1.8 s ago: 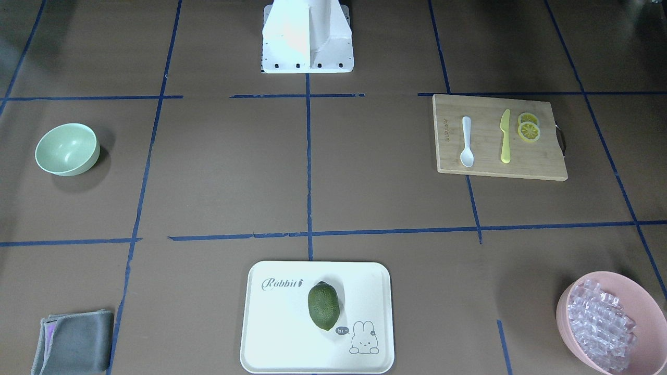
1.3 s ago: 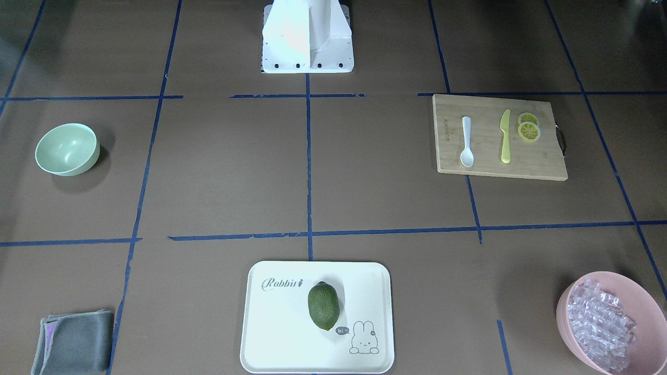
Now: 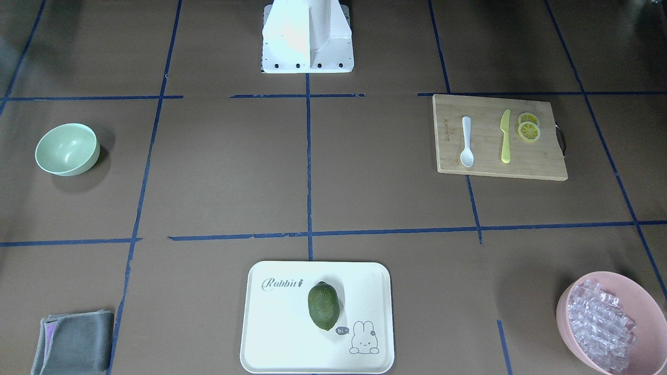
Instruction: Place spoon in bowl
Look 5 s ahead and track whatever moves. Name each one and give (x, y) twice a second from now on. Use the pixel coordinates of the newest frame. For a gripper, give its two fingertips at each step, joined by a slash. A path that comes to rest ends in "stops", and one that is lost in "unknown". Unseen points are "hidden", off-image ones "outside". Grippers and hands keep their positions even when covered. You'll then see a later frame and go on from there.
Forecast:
mint green bowl: (68, 150) (68, 150) (68, 150) (68, 150) (68, 150) (66, 135) (64, 116) (91, 107) (181, 120) (270, 133) (310, 144)
robot's right gripper: outside outside (42, 150)/(7, 150) (62, 150)/(27, 150) (61, 151)/(39, 152) (53, 148)/(51, 148) (35, 123)/(34, 123) (60, 108)/(58, 108) (217, 117)/(215, 117) (286, 139)/(284, 139) (289, 146)/(287, 146)

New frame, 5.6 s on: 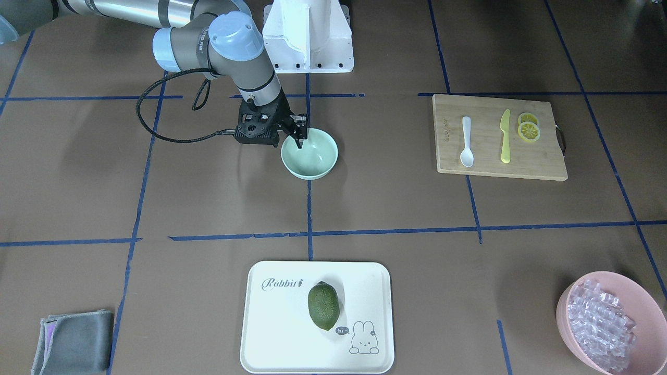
robot's left gripper: outside outside (631, 110)/(590, 106) (563, 104)/(524, 101) (516, 127)/(481, 126) (497, 134)/(463, 134) (487, 139)/(454, 139) (484, 141)/(451, 141) stops
robot's right gripper: (299, 145)/(278, 144) (304, 140)/(270, 139) (283, 142)/(247, 139) (214, 159)/(172, 160) (87, 164)/(38, 173) (46, 162)/outside stops

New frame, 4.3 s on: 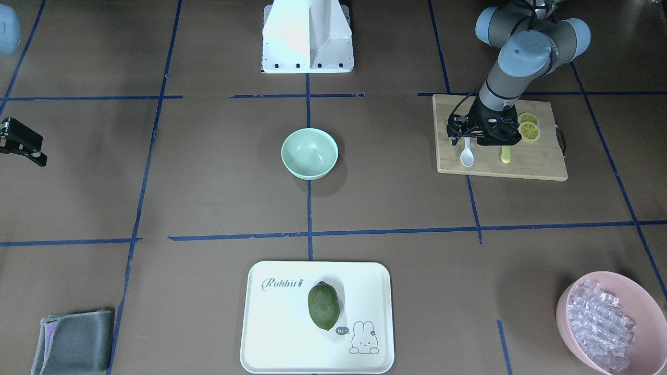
white plastic spoon: (467, 143) (467, 143) (467, 142) (463, 140) (438, 133) (413, 126) (375, 126) (316, 136) (310, 144) stops
robot's left gripper: (482, 143)/(453, 143) (480, 143)/(455, 144) (476, 144)/(456, 144) (467, 143)/(462, 143) (462, 132)/(457, 132) (425, 121)/(419, 121) (348, 127)/(343, 128) (313, 133)/(307, 135) (319, 133)/(300, 137) (335, 127)/(300, 134) (407, 116)/(369, 119)
robot's right gripper: (44, 163)/outside (43, 163)/outside (41, 163)/outside (41, 163)/outside (39, 164)/outside (32, 164)/outside (14, 161)/outside outside outside outside outside

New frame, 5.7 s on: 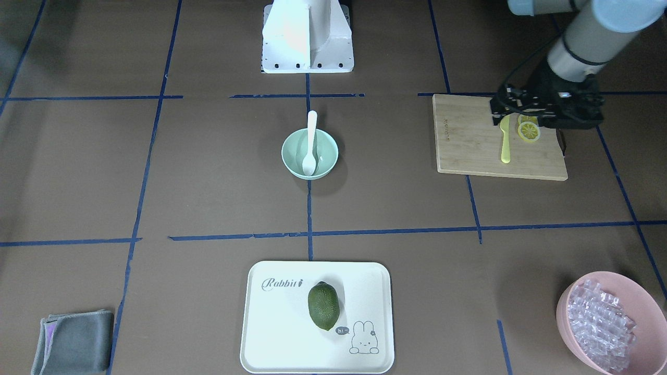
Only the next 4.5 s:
robot's left gripper: (533, 124)/(492, 123) (623, 129)/(580, 124) outside outside outside outside stops

